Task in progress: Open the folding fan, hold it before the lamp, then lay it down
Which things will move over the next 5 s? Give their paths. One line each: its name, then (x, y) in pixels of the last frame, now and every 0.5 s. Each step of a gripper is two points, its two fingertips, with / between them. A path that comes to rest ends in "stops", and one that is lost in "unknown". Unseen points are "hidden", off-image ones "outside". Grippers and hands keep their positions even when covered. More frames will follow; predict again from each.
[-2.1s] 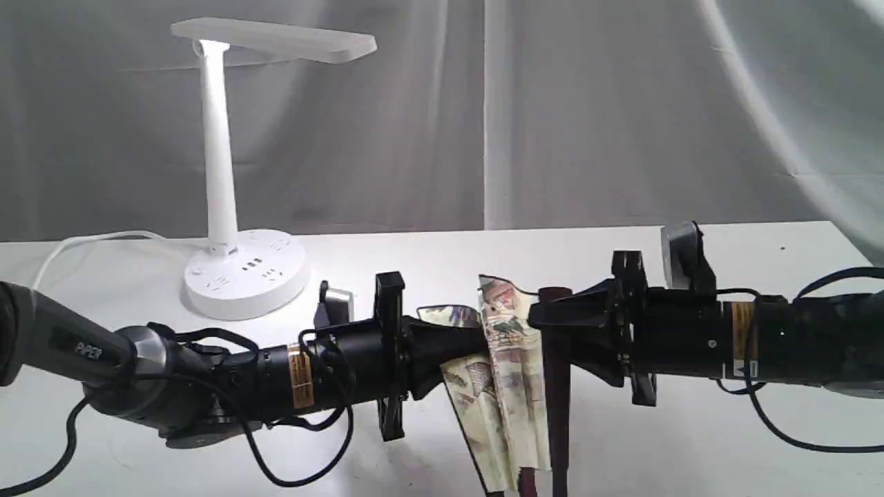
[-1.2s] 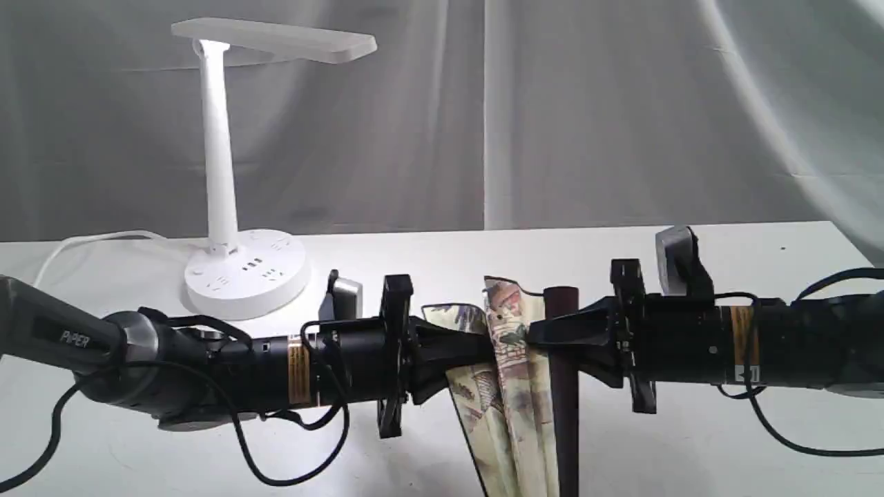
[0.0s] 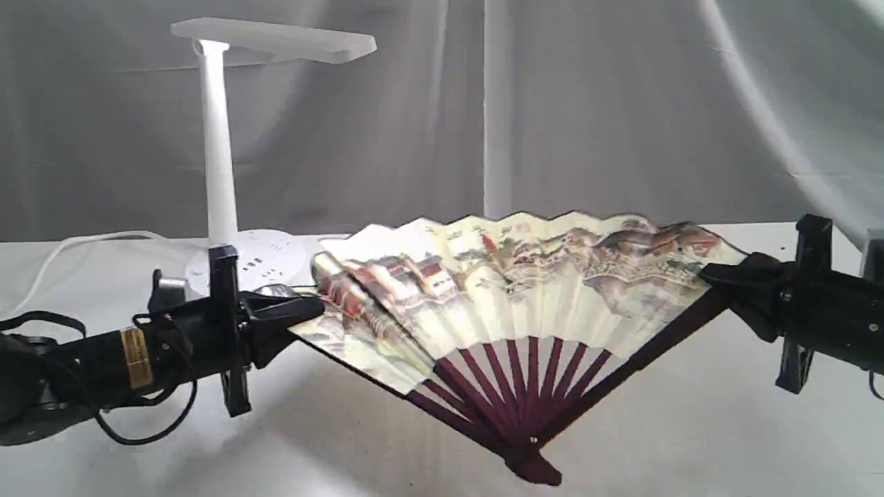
painted folding fan: (519, 319) (470, 269) (454, 253) (445, 225) (439, 192) (433, 168) (431, 182) (440, 255) (458, 349) (475, 369) (544, 387)
robot's left gripper: (322, 308)/(322, 307) (210, 296)/(209, 295) (187, 285)/(187, 283) (177, 260)/(177, 259) (169, 238)/(169, 237) (151, 193)/(151, 192) (150, 194)/(149, 193) (158, 294)/(158, 293) (188, 390)/(188, 387) (189, 399)/(189, 395) (120, 451)/(144, 387)
robot's right gripper: (703, 273)/(703, 278) (730, 264)/(729, 269) (729, 260)/(728, 265) (732, 251)/(730, 256) (746, 192)/(745, 197) (747, 184)/(745, 189) (748, 179)/(746, 184) (737, 258)/(736, 263) (738, 333)/(739, 338) (740, 347)/(743, 355) (794, 344)/(834, 414)

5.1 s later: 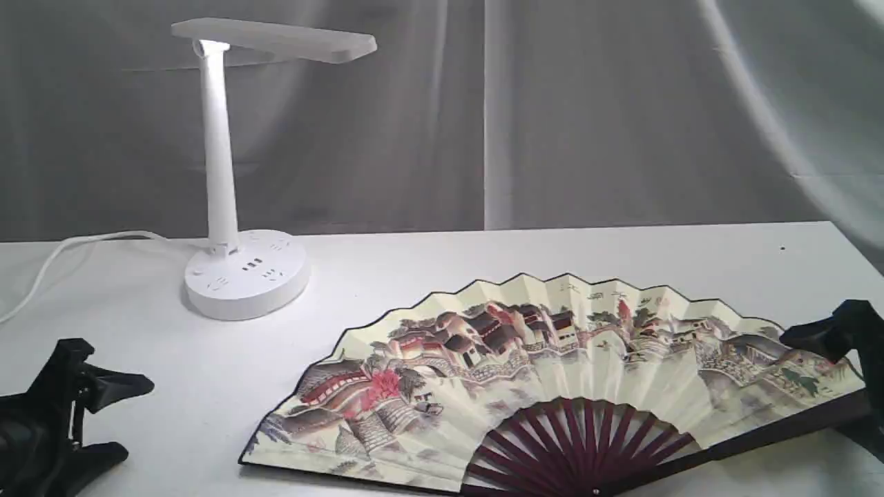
robot's left gripper: (122, 448)/(147, 381) (146, 377)/(163, 319) (41, 287)/(44, 286) outside (28, 393)/(28, 393) outside outside outside outside outside outside
robot's right gripper: (787, 339)/(836, 416) (811, 352)/outside (791, 274)/(835, 276) (857, 398)/(857, 398) outside (832, 484)/(832, 484) outside outside outside stops

